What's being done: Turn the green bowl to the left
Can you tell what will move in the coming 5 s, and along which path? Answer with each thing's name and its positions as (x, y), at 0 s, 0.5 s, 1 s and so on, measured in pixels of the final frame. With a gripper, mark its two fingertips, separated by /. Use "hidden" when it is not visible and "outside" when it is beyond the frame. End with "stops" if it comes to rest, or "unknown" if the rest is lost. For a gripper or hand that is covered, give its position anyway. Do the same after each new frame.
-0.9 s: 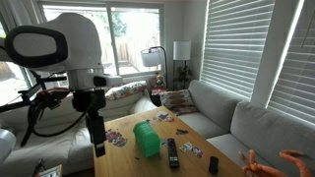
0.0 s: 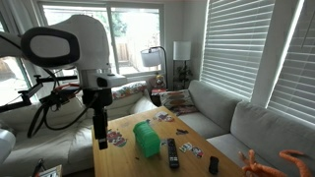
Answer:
gripper: (103, 149)/(105, 134) (119, 138)/(126, 124) (130, 130)/(141, 118) (137, 127)/(150, 117) (136, 130)/(151, 121) (137, 135)/(151, 126) (137, 137)/(151, 128) (138, 137)/(149, 127) (140, 138)/(144, 126) (143, 138)/(140, 127) (147, 136)/(139, 127)

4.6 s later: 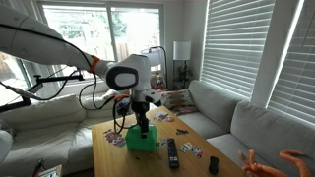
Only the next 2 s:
gripper: (144, 138)/(140, 127) (148, 135)/(139, 126) (150, 133)/(138, 126) (149, 130)/(138, 123) (142, 122)/(133, 113)

